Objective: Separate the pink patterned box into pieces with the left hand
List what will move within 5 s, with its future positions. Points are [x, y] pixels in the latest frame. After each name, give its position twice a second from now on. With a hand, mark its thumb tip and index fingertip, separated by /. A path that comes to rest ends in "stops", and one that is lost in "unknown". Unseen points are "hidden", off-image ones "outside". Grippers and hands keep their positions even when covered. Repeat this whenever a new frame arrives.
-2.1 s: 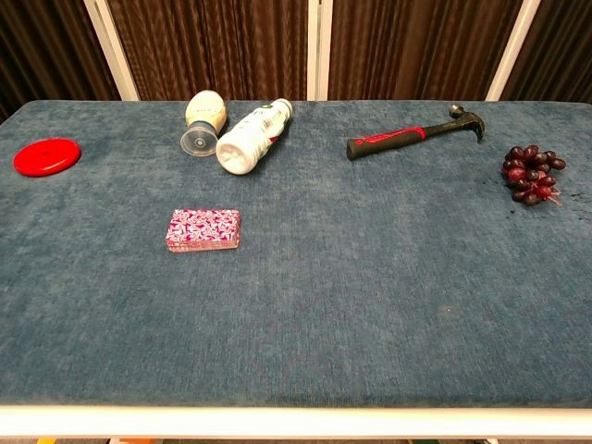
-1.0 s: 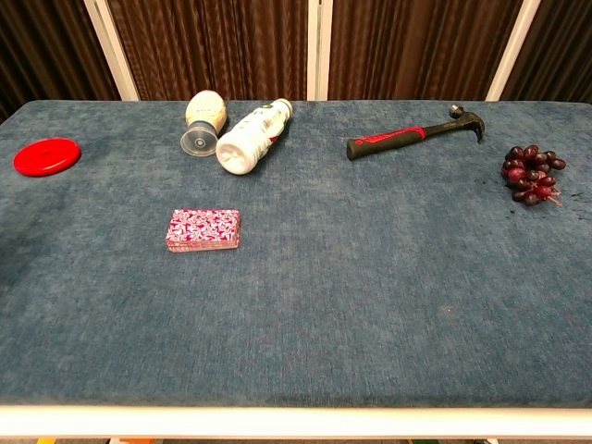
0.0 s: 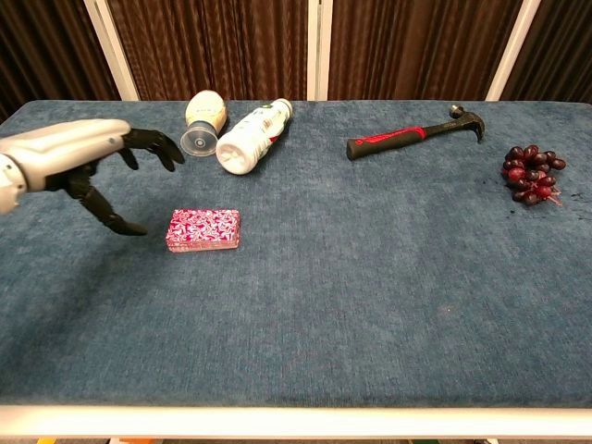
pink patterned stack of cards: [204, 227] [204, 227] [204, 227] [204, 227] [204, 227] [204, 226] [204, 225] [199, 218] [169, 197] [120, 192] [104, 198]
left robot hand: [145, 232]/[182, 162] [187, 239]/[215, 185] [204, 244]/[226, 193] [202, 251]/[225, 202] [202, 250]/[224, 202] [203, 248]/[223, 201] [204, 244]/[221, 202] [199, 237]/[213, 198] [170, 215]/[180, 176] [119, 207]/[132, 168] [106, 211]/[120, 160]

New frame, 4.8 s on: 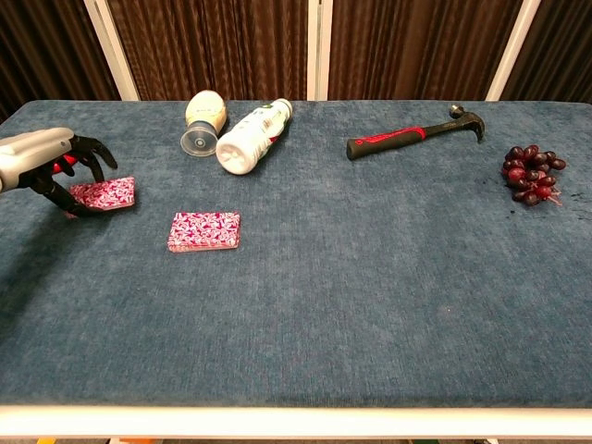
pink patterned stack of cards: [204, 229] [204, 229] [204, 229] [204, 229] [204, 229] [204, 229] [204, 230] [204, 228] [197, 221] [129, 230] [108, 243]
left robot hand: [102, 211]/[116, 167] [112, 211]/[128, 150] [169, 232]/[190, 168] [204, 241]/[227, 175] [201, 249]/[223, 187] [204, 251]/[225, 191] [203, 251]/[222, 195] [205, 248]/[217, 203] [198, 239]/[209, 197] [127, 250]/[141, 204] [103, 262]/[124, 206]

